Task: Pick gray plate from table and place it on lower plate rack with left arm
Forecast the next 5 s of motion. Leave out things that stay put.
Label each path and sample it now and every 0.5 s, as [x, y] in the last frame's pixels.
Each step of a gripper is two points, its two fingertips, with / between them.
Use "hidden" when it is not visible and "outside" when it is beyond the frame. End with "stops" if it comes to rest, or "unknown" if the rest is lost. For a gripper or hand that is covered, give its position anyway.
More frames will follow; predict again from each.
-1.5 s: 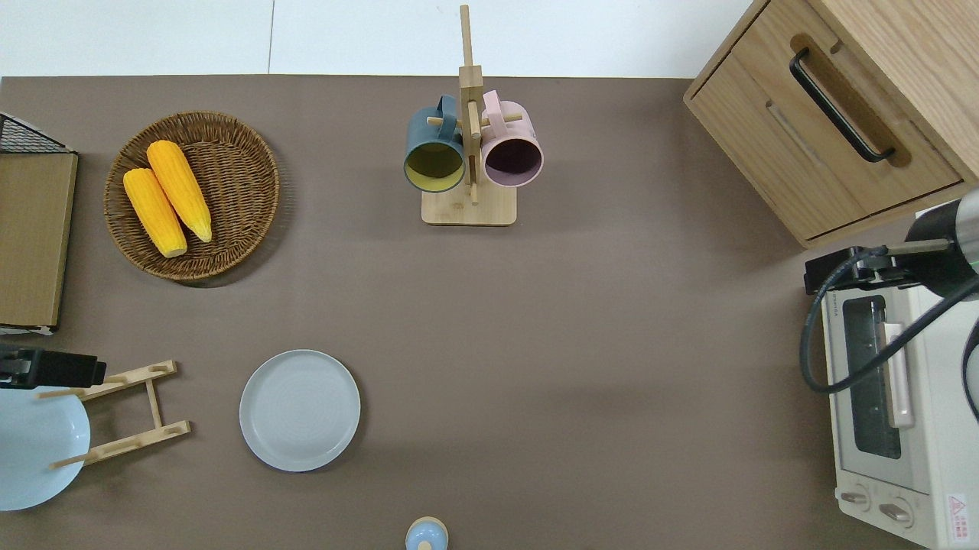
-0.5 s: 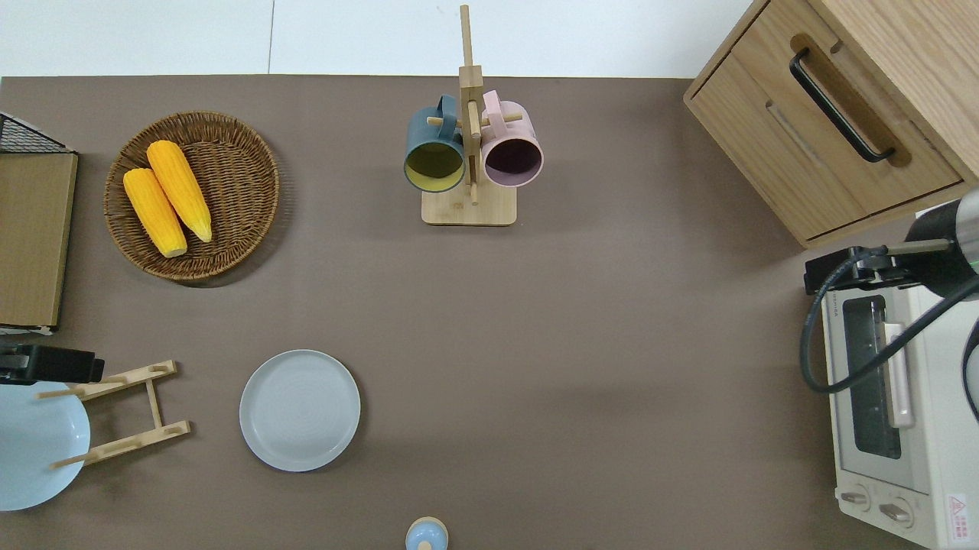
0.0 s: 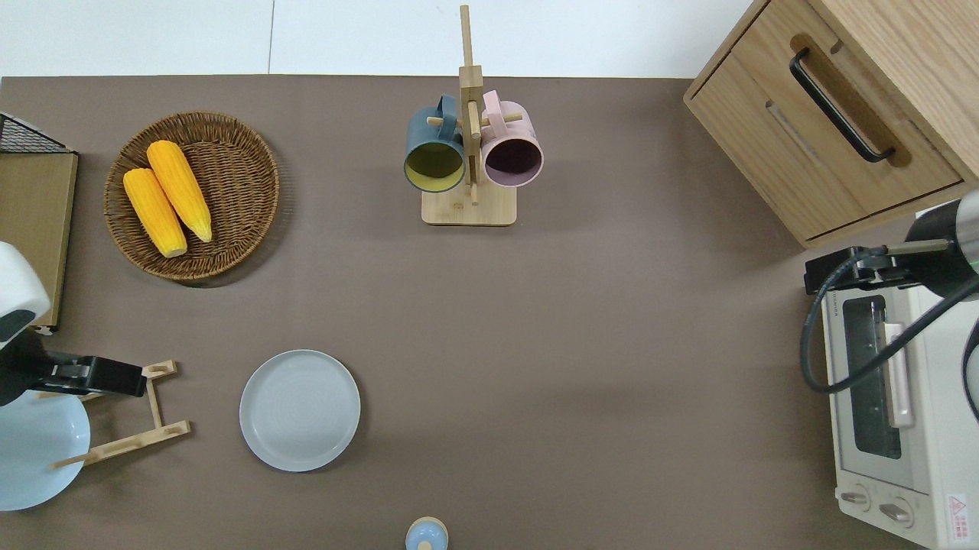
gray plate: [300, 409] [300, 409] [300, 409] [300, 409] [300, 409] [301, 408] [305, 405] [308, 402] [309, 402] [290, 401] [250, 405]
robot's left gripper: [140, 387]/[60, 383] [204, 393]/[132, 392] [231, 402]/[167, 401] [257, 409]/[197, 407] [274, 404]/[217, 401] [284, 399]/[233, 396] [270, 394]/[250, 393] [261, 394]/[254, 393] [260, 397]/[255, 396] [230, 400]/[229, 400] [181, 402]/[180, 402]

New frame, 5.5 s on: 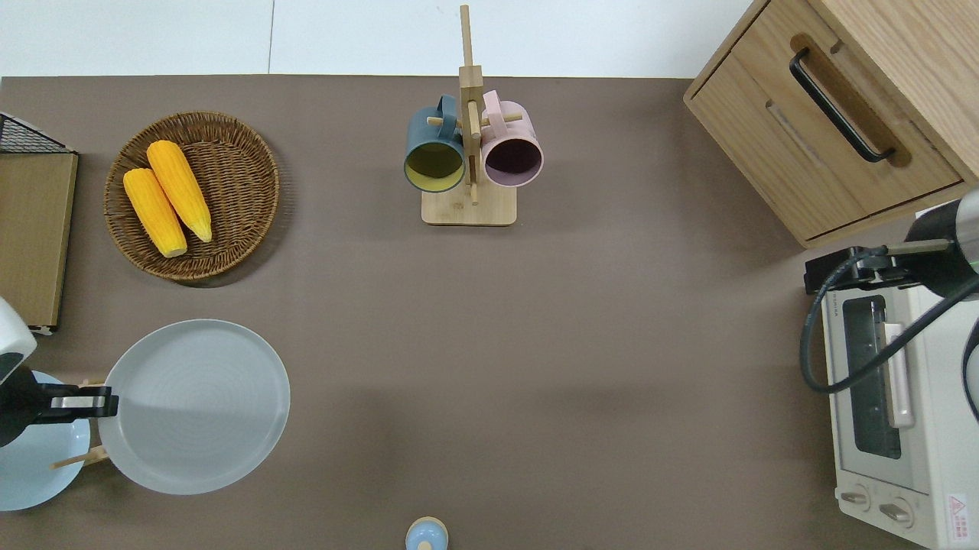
gray plate: [194, 406] [157, 403] [95, 417] [46, 431] hidden [93, 425] [98, 422] [108, 418] [118, 413] [117, 410] [110, 411]
robot's left gripper: [116, 406]/[115, 406] [73, 404]/[72, 405] outside outside outside outside [20, 435]/[20, 435] [41, 424]/[40, 424] [54, 420]/[53, 420] [68, 419]/[50, 422] [102, 411]/[27, 423]

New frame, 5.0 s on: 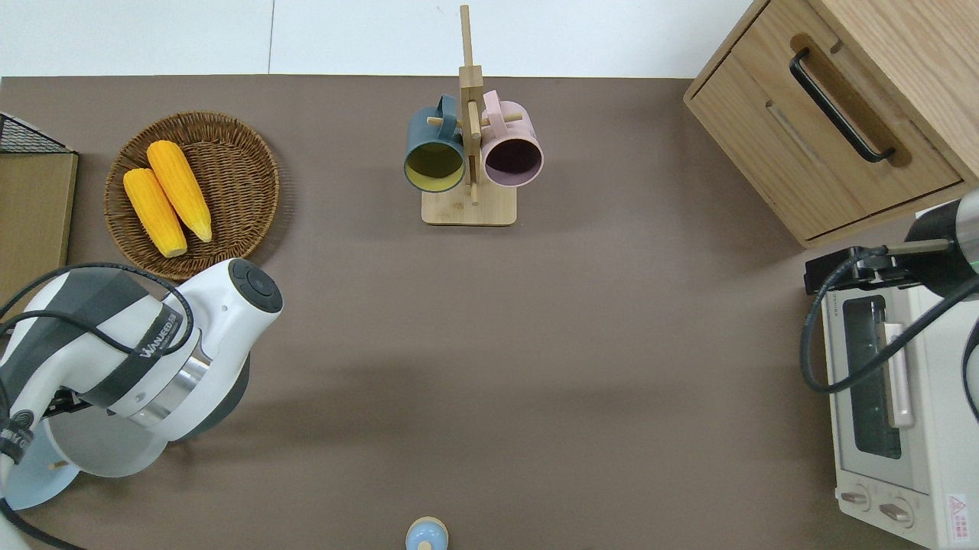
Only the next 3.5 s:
robot's left gripper: [102, 411]/[27, 423] [105, 391]/[24, 407] [137, 357]/[48, 382] [159, 314]/[67, 346] [137, 270]/[45, 300] [128, 288]/[35, 317] [161, 293]/[76, 318] [170, 293]/[85, 316]

